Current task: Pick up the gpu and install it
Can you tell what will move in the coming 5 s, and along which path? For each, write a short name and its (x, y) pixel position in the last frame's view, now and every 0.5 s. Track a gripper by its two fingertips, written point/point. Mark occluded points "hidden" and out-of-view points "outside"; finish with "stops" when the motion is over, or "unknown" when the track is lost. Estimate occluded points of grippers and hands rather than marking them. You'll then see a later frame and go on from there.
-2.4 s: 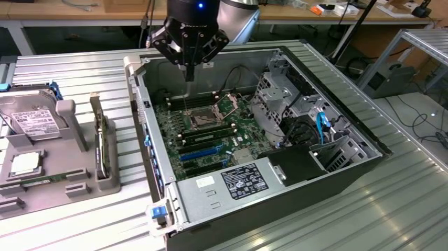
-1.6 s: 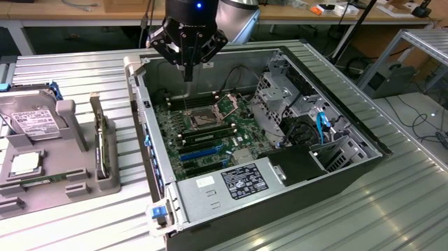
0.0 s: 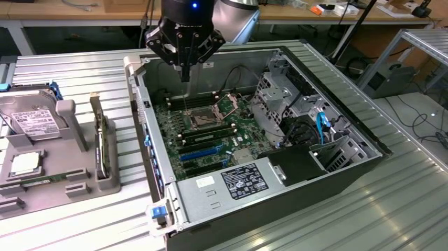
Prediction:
gripper: (184, 79)/(184, 79) (184, 79)/(183, 79) (182, 79)/(182, 79) (182, 79)/(181, 79) (181, 79)/(180, 79) (180, 79)/(179, 79) (179, 79)/(179, 79) (178, 79)/(177, 79) (176, 80)/(176, 80) stops

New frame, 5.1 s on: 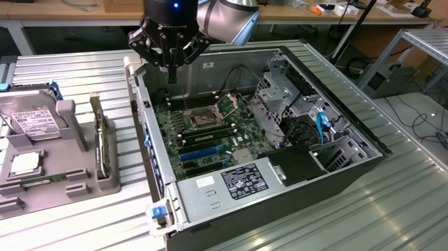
gripper: (172, 80)/(172, 80) (170, 80)/(169, 80) (168, 80)/(168, 80) (166, 81)/(166, 81) (165, 81)/(164, 81) (163, 81)/(163, 81) (162, 81)/(162, 81) (161, 81)/(161, 81) (160, 81)/(159, 82) stops

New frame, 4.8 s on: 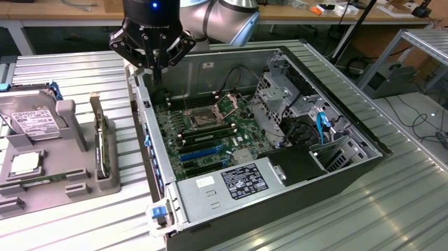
gripper: (157, 82)/(157, 82) (155, 82)/(155, 82) (154, 82)/(153, 82) (152, 82)/(151, 82) (150, 83)/(150, 83) (149, 83)/(149, 83) (148, 83)/(148, 83) (147, 83)/(146, 83) (145, 83)/(145, 83) stops

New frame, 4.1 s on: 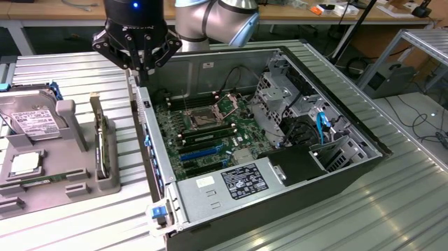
gripper: (145, 83)/(145, 83) (144, 83)/(143, 83) (142, 84)/(141, 84) (140, 84)/(140, 84) (139, 84)/(138, 84) (137, 84)/(137, 84) (135, 84)/(135, 84) (134, 85)/(133, 85) (131, 85)/(131, 85) stops

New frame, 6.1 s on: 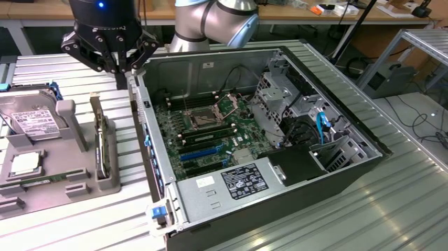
gripper: (123, 86)/(123, 86) (119, 86)/(119, 86) (115, 87)/(114, 87) (110, 87)/(109, 87) (107, 88)/(107, 88) (107, 88)/(107, 88) (107, 88)/(107, 88) (112, 87)/(102, 88) (119, 86)/(94, 88) stops

